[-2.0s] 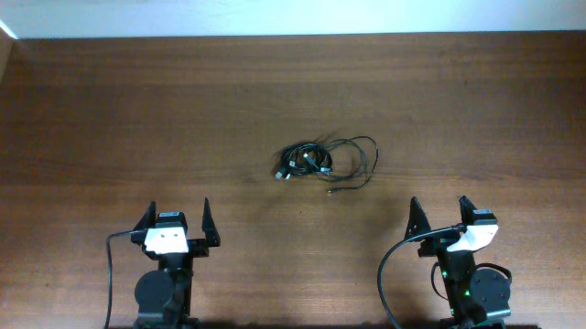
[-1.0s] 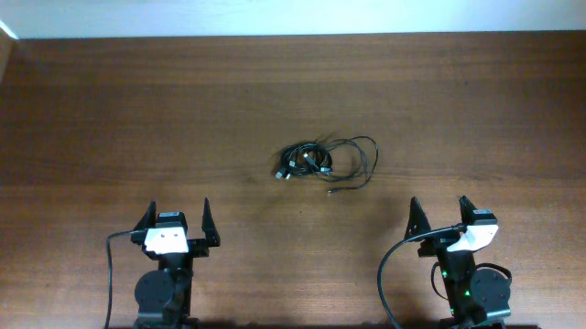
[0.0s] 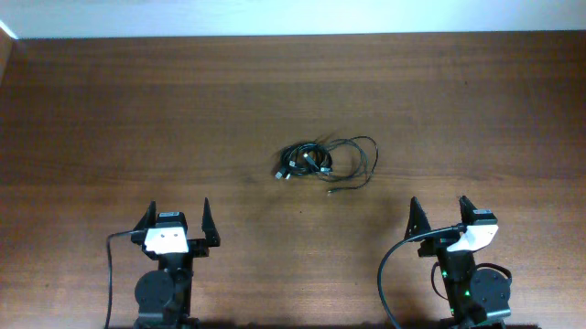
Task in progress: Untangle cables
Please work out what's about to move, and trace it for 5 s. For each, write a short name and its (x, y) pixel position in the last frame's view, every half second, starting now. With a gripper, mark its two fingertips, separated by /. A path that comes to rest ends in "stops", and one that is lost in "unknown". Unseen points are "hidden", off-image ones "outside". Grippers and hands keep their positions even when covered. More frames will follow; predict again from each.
single black USB cable: (309, 160) (309, 160) (309, 160) (309, 160) (309, 160) (309, 160) (309, 160) (309, 160) (309, 160) (308, 125) (318, 76)
bundle of thin black cables: (330, 162) (330, 162) (330, 162) (330, 162) (330, 162) (330, 162) (330, 162) (330, 162) (330, 162) (326, 124) (328, 70)
robot's left gripper: (155, 203)/(204, 199) (155, 203)/(204, 199) (155, 203)/(204, 199) (165, 194)/(215, 197) (172, 147)/(225, 161) (203, 99)/(246, 113) (242, 109)/(280, 123) (280, 127)/(304, 137) (291, 148)/(304, 153) (294, 136)/(294, 136) (294, 77)/(294, 77)
robot's right gripper: (415, 199)/(460, 198) (415, 199)/(460, 198) (411, 200)/(456, 198) (404, 205)/(448, 197) (403, 194)/(448, 183) (388, 161)/(430, 152) (365, 161)/(401, 160) (373, 157)/(412, 158) (373, 158)/(412, 159) (371, 150)/(406, 157) (364, 104)/(385, 121)

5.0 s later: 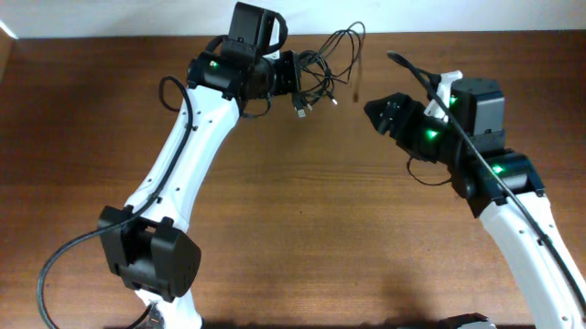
single black USB cable: (317, 76) (328, 79) (333, 89) (318, 103) (308, 137) (287, 164) (286, 165) (286, 165) (286, 165) (300, 124) (292, 140)
bundle of thin black cables: (327, 69) (337, 76) (339, 88) (319, 103) (308, 136) (285, 169) (283, 171) (283, 171) (283, 171) (300, 132) (291, 162)
robot's left gripper: (293, 76)/(293, 76) (314, 85)/(314, 85) (315, 77)/(315, 77) (295, 68)/(295, 68) (272, 115)/(272, 115) (249, 139)/(280, 140) (278, 141)/(289, 146) (285, 167)/(295, 171) (298, 172)/(301, 174) (307, 98)/(307, 98) (313, 64)/(313, 64)
robot's right gripper: (367, 106)/(388, 123) (329, 97)/(341, 112) (331, 112)/(331, 113) (341, 128)/(341, 129) (340, 148)/(340, 148) (339, 161)/(365, 173) (373, 145)/(405, 156) (375, 148)/(410, 159) (375, 151)/(411, 162) (356, 132)/(384, 142) (323, 117)/(345, 128)

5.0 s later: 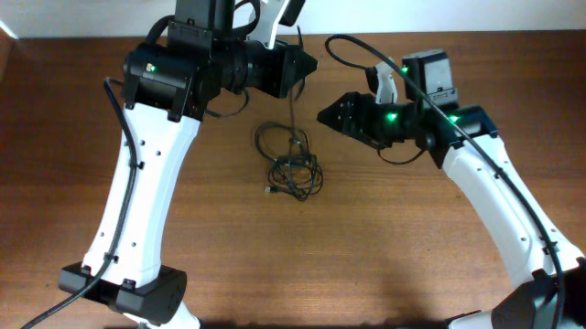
single black USB cable: (291, 142) (289, 139) (287, 136) (283, 133) (270, 132) (256, 130) (262, 126) (281, 131) (305, 139) (325, 127) (288, 163)
bundle of thin black cables: (290, 164) (289, 164) (287, 164) (285, 165) (284, 169) (283, 173) (280, 171) (289, 164) (308, 166) (337, 171) (339, 190)
robot's left gripper: (313, 63)/(313, 63) (307, 25)/(307, 25) (305, 20)/(305, 20) (290, 13)/(290, 13) (219, 10)/(219, 10) (187, 19)/(187, 19) (206, 77)/(206, 77) (281, 112)/(281, 112) (289, 116)/(291, 117) (257, 102)/(257, 102) (229, 91)/(229, 91)
robot's right gripper: (321, 116)/(342, 127) (324, 114)/(347, 126) (320, 119)/(343, 129) (315, 121)/(338, 131) (281, 153)/(305, 155) (260, 182)/(275, 179) (292, 153)/(292, 153) (304, 123)/(304, 123) (334, 121)/(334, 121) (357, 116)/(358, 116) (343, 137)/(381, 143)

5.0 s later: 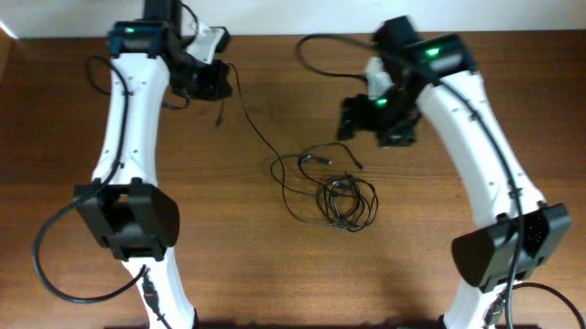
single black USB cable: (288, 163) (295, 137) (271, 133) (254, 161) (254, 161) (254, 161) (254, 161) (247, 158) (271, 163) (282, 164) (288, 164)
bundle of thin black cables: (339, 190) (330, 185) (300, 178) (302, 178) (302, 178) (302, 178) (299, 177) (297, 173) (307, 166) (312, 169) (315, 175)
robot's left gripper: (229, 91)/(229, 91) outside outside (156, 34)/(156, 34) (162, 40)/(162, 40) (163, 41)/(163, 41) (163, 42)/(163, 42) (163, 41)/(163, 41) (213, 61)/(216, 61) (267, 105)/(302, 115) (296, 101)/(316, 120)
robot's right gripper: (343, 137)/(381, 143) (357, 156)/(389, 161) (327, 157)/(356, 161) (339, 166)/(359, 175) (308, 162)/(328, 165) (310, 181)/(321, 183) (320, 183)/(323, 183) (320, 161)/(320, 161) (320, 149)/(321, 149) (322, 147)/(322, 147) (338, 139)/(338, 139)

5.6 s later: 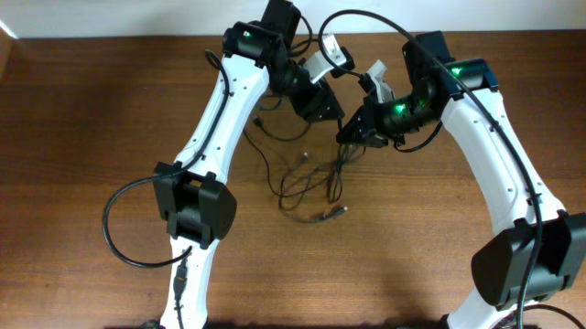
single black USB cable: (295, 164) (302, 156) (321, 149) (319, 150) (311, 143) (311, 143) (311, 143) (330, 139) (364, 127) (408, 115) (424, 117)
bundle of thin black cables: (319, 183) (335, 184) (378, 177) (370, 175) (372, 164) stops
robot's left gripper: (332, 98)/(343, 116) (310, 82)/(328, 99) (261, 43)/(293, 59) (264, 80)/(293, 92) (267, 83)/(290, 97) (268, 80)/(294, 96) (217, 59)/(258, 61) (205, 56)/(246, 55) (216, 58)/(255, 61) (309, 93)/(331, 114) (346, 143)/(353, 168)
robot's right gripper: (338, 139)/(338, 139) (346, 137)/(346, 137) (434, 122)/(434, 122) (387, 126)/(387, 126) (397, 123)/(441, 140) (375, 98)/(395, 109) (360, 110)/(360, 110) (367, 90)/(367, 90) (388, 33)/(388, 33) outside (485, 10)/(485, 10)

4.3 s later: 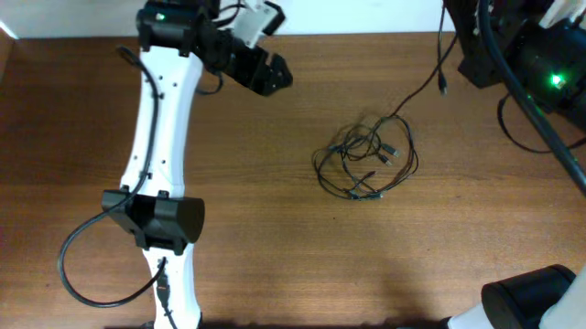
single black USB cable: (400, 114) (419, 117) (425, 118) (426, 118) (426, 118) (424, 113) (425, 84) (418, 80) (384, 74) (302, 99) (224, 97)
bundle of thin black cables: (368, 162) (368, 162) (368, 162) (368, 162) (368, 162) (368, 162) (368, 162) (368, 162) (353, 160) stops
robot's left gripper: (264, 63)/(293, 80) (334, 138)/(348, 161) (350, 152)/(348, 182) (356, 149)/(354, 176) (362, 162)/(360, 176) (372, 172)/(372, 172) (400, 129)/(400, 129) (381, 75)/(381, 75) (320, 33)/(320, 33) (249, 83)/(249, 83) (184, 104)/(184, 104)
robot's right gripper: outside (486, 9)/(486, 9) (484, 11)/(484, 11) (480, 13)/(481, 13) (480, 13)/(480, 13) (480, 14)/(480, 14) (478, 20)/(478, 20) (477, 24)/(477, 24) (456, 50)/(456, 50) (378, 64)/(378, 64) (288, 72)/(288, 73)

